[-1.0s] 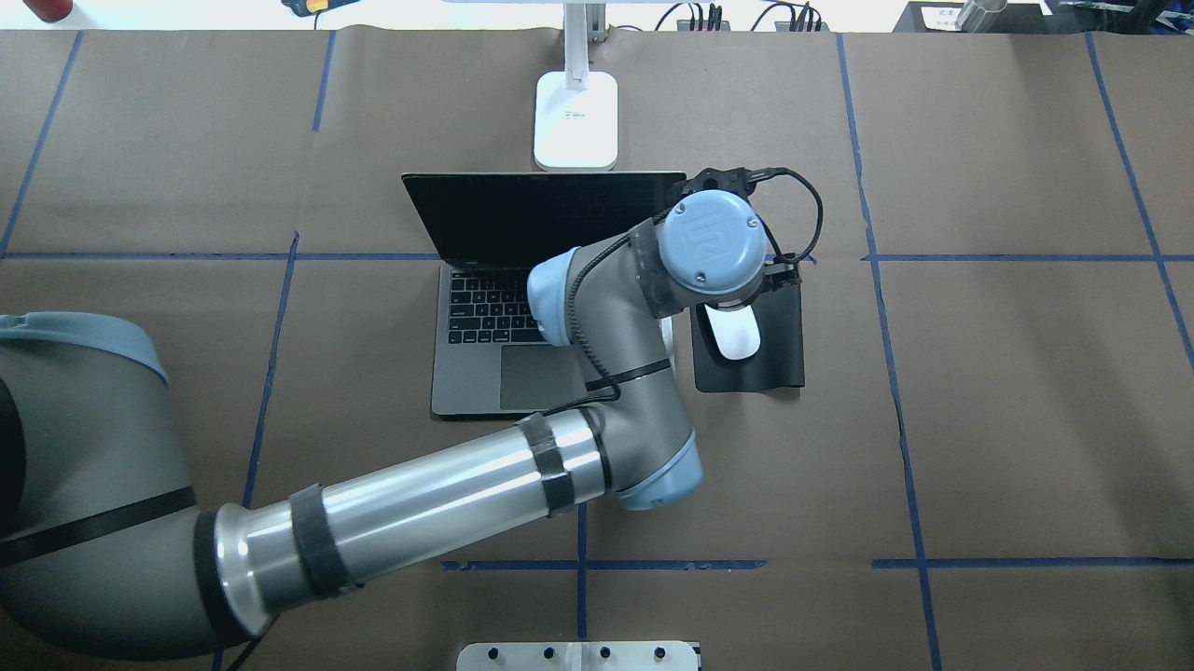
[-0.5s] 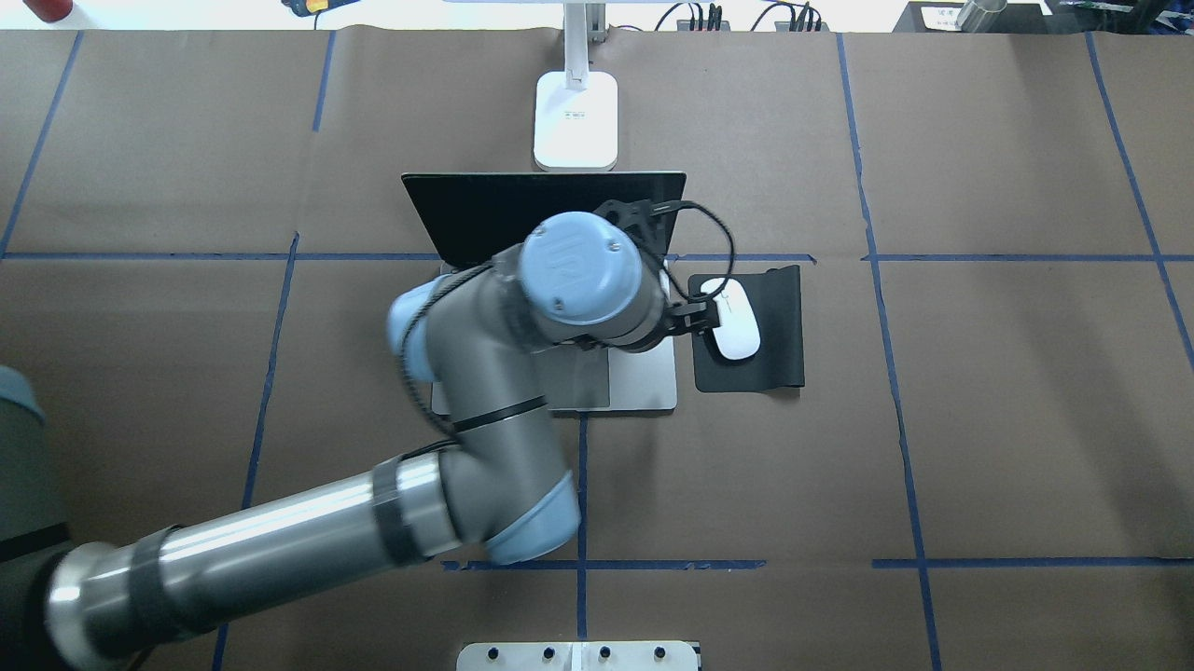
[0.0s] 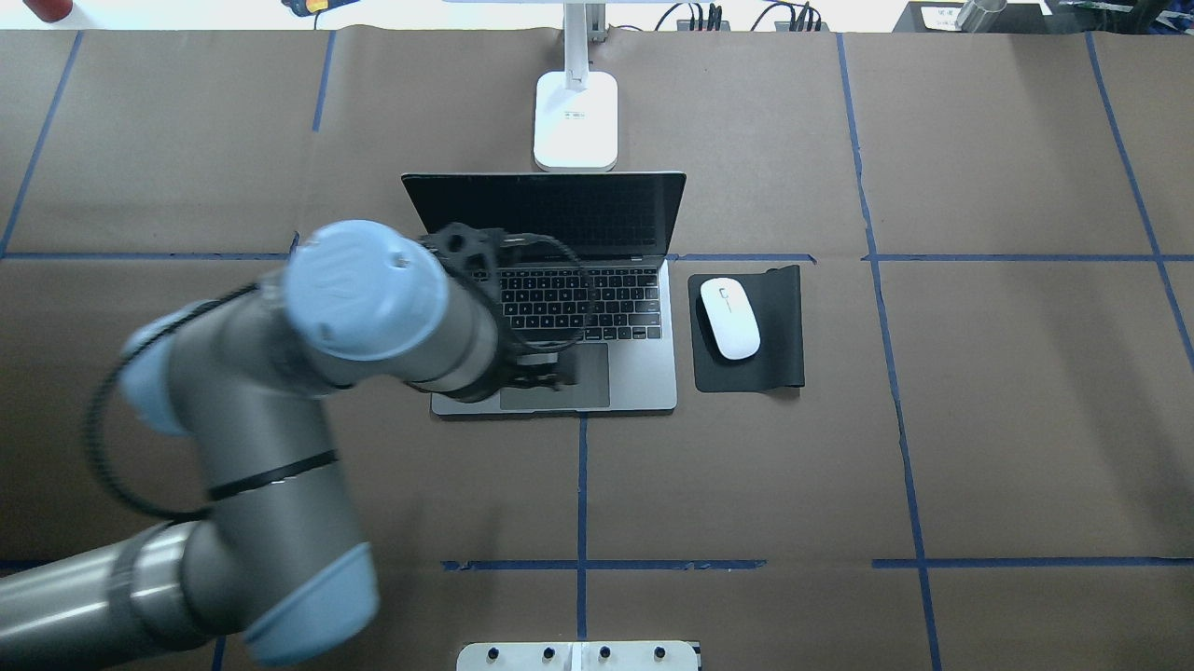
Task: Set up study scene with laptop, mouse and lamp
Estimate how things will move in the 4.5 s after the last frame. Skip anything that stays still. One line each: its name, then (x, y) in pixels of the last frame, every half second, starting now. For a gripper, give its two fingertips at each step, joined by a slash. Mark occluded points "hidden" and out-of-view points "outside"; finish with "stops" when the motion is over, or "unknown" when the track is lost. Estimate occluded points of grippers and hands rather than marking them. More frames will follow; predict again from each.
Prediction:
robot's left gripper: (475, 382)/(556, 377) (268, 358)/(354, 373) (78, 333)/(165, 355) outside/(3, 328) outside outside outside stops

